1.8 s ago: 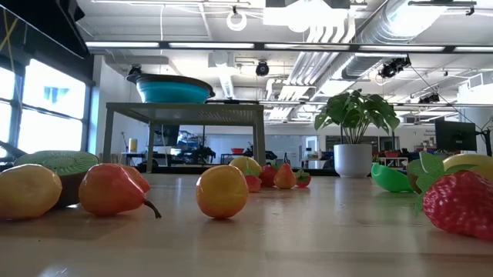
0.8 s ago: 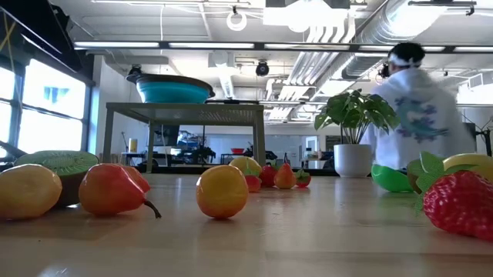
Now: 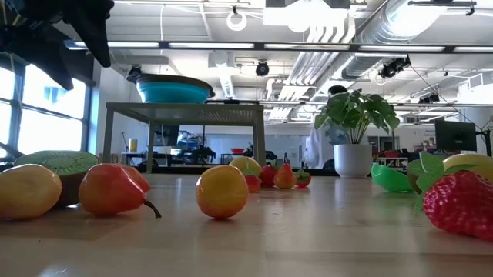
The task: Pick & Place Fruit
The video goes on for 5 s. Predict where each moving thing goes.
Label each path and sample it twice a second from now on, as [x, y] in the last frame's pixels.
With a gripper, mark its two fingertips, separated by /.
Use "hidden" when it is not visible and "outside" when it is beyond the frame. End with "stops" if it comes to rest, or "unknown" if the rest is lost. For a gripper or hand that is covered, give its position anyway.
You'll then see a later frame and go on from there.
robot's left gripper: [72, 87]/[107, 66] [71, 87]/[110, 66] [73, 87]/[113, 66] [55, 119]/[108, 107] [65, 138]/[120, 126] [80, 159]/[134, 153] [77, 166]/[130, 163] [74, 166]/[127, 164] [76, 180]/[130, 178] [81, 180]/[123, 178] [88, 179]/[117, 178]

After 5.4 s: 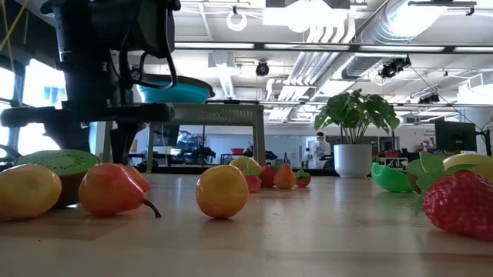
small orange toy fruit: hidden hidden [105, 152] [119, 117] [156, 28] hidden hidden hidden hidden [180, 61] [180, 71]
robot's left gripper: [91, 180]/[117, 179] [89, 179]/[114, 178] [94, 156]/[119, 154] [111, 124]/[133, 118] [154, 41]/[168, 21] outside outside [174, 3]/outside [172, 36]/[180, 26] [179, 66]/[187, 58] [175, 74]/[185, 71]
robot's right gripper: outside outside outside outside outside outside outside outside outside [302, 6]/[302, 6] [302, 7]/[302, 7]

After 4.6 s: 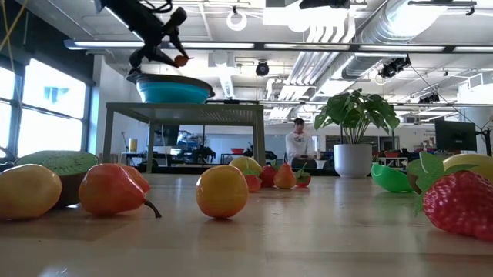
small orange toy fruit: [180, 61] [180, 74] hidden hidden hidden hidden hidden hidden hidden hidden hidden
robot's left gripper: [180, 66]/[188, 58] [177, 77]/[187, 74] [176, 87]/[186, 85] [174, 87]/[188, 84] [176, 85]/[190, 81] [190, 57]/[195, 55] [206, 44]/[209, 42] [210, 41]/[210, 41] [149, 51]/[149, 51] [176, 51]/[176, 51] [161, 80]/[161, 80]
robot's right gripper: [302, 7]/[302, 7] [303, 8]/[303, 8] [304, 11]/[305, 11] [305, 11]/[305, 11] [305, 12]/[305, 12] [308, 4]/[308, 4] outside outside outside [291, 4]/[291, 5] outside

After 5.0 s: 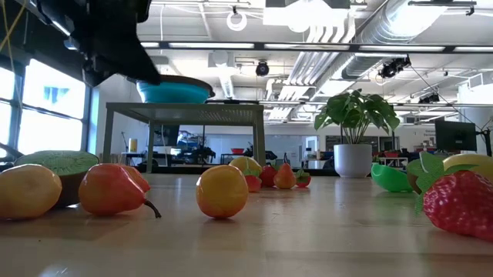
robot's left gripper: [161, 80]/[161, 80] [154, 88]/[154, 88] [147, 89]/[147, 89] [129, 102]/[129, 102] [121, 109]/[121, 109] [119, 111]/[119, 111] [116, 116]/[118, 109] [109, 125]/[119, 105] [101, 131]/[110, 120] [106, 158]/[114, 159] [109, 182]/[117, 190]

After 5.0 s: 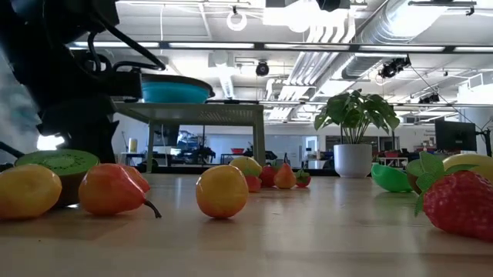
small red toy fruit: hidden hidden hidden hidden [126, 89] [136, 10] hidden [168, 29] [168, 48] [177, 56] hidden
robot's left gripper: [109, 182]/[117, 190] [108, 187]/[114, 192] [107, 188]/[111, 192] [109, 174]/[112, 175] [129, 100]/[133, 90] [144, 11]/outside outside [171, 36]/[177, 26] [170, 55]/[176, 46] [178, 62]/[184, 57] [182, 76]/[190, 73]
robot's right gripper: outside outside outside outside outside outside outside outside [285, 9]/[285, 9] [287, 18]/[287, 18] [291, 27]/[291, 27]

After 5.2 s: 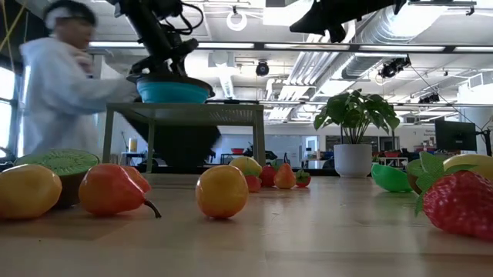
robot's left gripper: [178, 87]/[185, 85] [173, 90]/[181, 88] [172, 90]/[183, 88] [174, 84]/[185, 80] [180, 66]/[187, 61] [188, 41]/[193, 36] [181, 24]/[184, 16] outside outside stops
robot's right gripper: [291, 28]/[292, 28] [292, 31]/[292, 31] [292, 32]/[292, 32] [292, 32]/[292, 32] [292, 32]/[292, 32] [288, 25]/[288, 25] [288, 20]/[288, 20] [296, 11]/[296, 11] [286, 8]/[286, 9] [288, 65]/[290, 71] [291, 99]/[293, 107]

